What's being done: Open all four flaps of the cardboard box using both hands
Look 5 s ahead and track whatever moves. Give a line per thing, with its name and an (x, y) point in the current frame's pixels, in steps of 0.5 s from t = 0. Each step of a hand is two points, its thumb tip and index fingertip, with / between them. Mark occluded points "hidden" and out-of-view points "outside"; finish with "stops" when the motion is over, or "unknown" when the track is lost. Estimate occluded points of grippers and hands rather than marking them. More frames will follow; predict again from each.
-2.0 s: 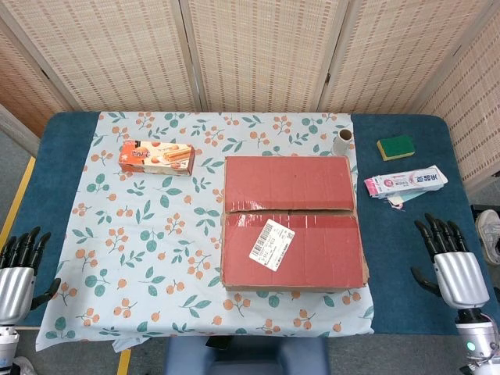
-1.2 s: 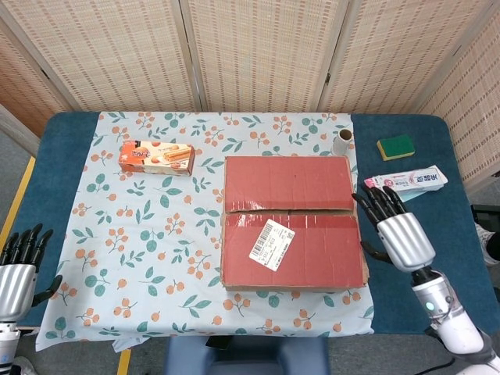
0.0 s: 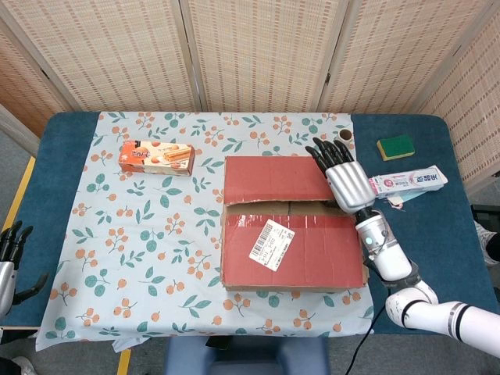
red and brown cardboard box: (292, 223) (292, 222) (291, 203) (292, 216) (292, 222) (292, 222) (292, 222) (292, 222) (292, 222) (292, 252) (292, 245)
left robot hand: (46, 273)/(31, 227) (34, 270)/(15, 223) (31, 267)/(11, 221) (36, 266)/(18, 220) (42, 264)/(28, 218) (42, 260)/(28, 215) (41, 259)/(27, 214) (44, 259)/(30, 215) (48, 261)/(36, 216) (57, 262)/(46, 216) (55, 263)/(45, 216)
right robot hand: (321, 200)/(306, 147) (325, 155)/(321, 104) (328, 121)/(327, 68) (342, 151)/(336, 98) (353, 199)/(345, 148) (343, 222)/(335, 174) (346, 240)/(331, 196) (353, 251)/(349, 214) (370, 304)/(360, 264) (389, 370)/(378, 330) (351, 320)/(341, 303)

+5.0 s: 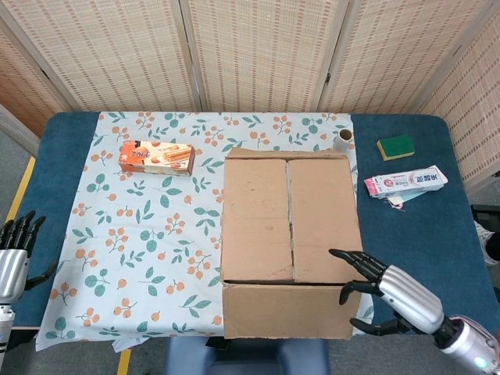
left robot hand: (55, 263)/(45, 216) (48, 263)/(33, 217) (43, 262)/(26, 216) (40, 260)/(20, 214) (39, 260)/(20, 214) (41, 259)/(21, 214) (42, 260)/(24, 215) (47, 261)/(31, 216) (56, 258)/(44, 214) (97, 251)/(99, 222) (153, 227)/(167, 221)
right robot hand: (351, 320)/(341, 303) (309, 262)/(309, 253) (284, 252)/(295, 234) (273, 250)/(289, 228) (279, 253)/(290, 232) (286, 251)/(297, 229) (309, 245)/(324, 219) (354, 250)/(372, 224) (396, 265)/(411, 237) (420, 261)/(435, 233) (444, 248)/(463, 220)

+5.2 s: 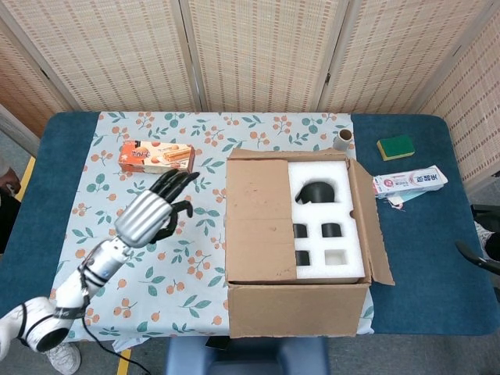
red and brown cardboard box: (302, 244) (302, 244) (302, 244) (302, 244) (302, 244) (302, 244) (299, 243) (295, 241) (295, 241) (292, 240) (282, 238)
left robot hand: (175, 214)/(191, 216) (226, 204)/(236, 208) (261, 211)/(268, 219) (281, 217)/(285, 226) (289, 221)/(294, 230) (289, 222)/(294, 229) (283, 220)/(289, 225) (269, 215)/(275, 214) (246, 208)/(253, 198) (207, 197)/(217, 175) (152, 195)/(162, 162)
right robot hand: (456, 243)/(478, 215) (485, 234)/(498, 208) outside outside outside outside outside (481, 263)/(497, 218) (471, 261)/(493, 216) (469, 258)/(491, 213) (467, 255)/(488, 210)

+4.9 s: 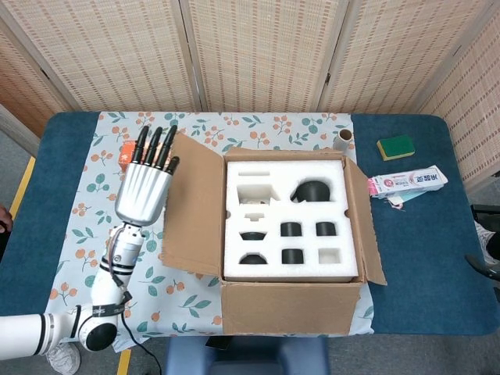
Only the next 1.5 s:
red and brown cardboard box: (277, 236) (290, 241) stops
left robot hand: (165, 193)/(175, 160) (105, 221)/(108, 185) (60, 261)/(49, 219) (38, 273)/(21, 230)
right robot hand: (466, 255)/(488, 211) (460, 252)/(479, 206) (440, 249)/(458, 203) (431, 249)/(447, 203)

